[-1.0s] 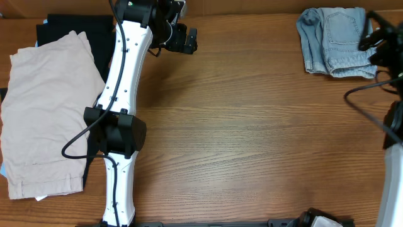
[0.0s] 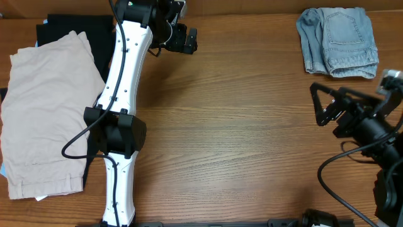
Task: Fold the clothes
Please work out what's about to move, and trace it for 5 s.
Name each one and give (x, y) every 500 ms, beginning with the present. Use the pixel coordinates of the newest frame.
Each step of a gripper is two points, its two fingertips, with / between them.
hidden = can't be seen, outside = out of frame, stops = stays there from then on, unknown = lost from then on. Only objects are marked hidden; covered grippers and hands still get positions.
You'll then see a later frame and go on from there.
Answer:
robot's left gripper: (168, 45)/(196, 47) (168, 45)/(196, 47) (168, 45)/(196, 47) (168, 45)/(196, 47) (168, 45)/(196, 47) (168, 45)/(196, 47) (168, 45)/(196, 47) (168, 45)/(196, 47) (171, 41)/(200, 44) (150, 46)/(186, 54) (135, 62)/(170, 69)
robot's right gripper: (308, 91)/(336, 94) (306, 103)/(336, 109) (300, 103)/(339, 97) (278, 122)/(311, 113) (274, 134)/(306, 126) stops

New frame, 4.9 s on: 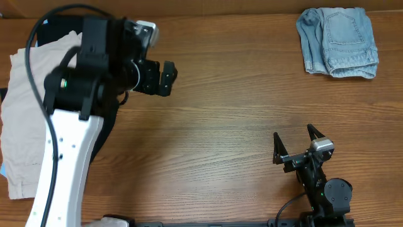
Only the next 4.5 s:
robot's left gripper: (139, 65)/(174, 72) (125, 81)/(159, 88) (122, 110)/(156, 118) (109, 122)/(144, 126) (109, 130)/(143, 132) stops

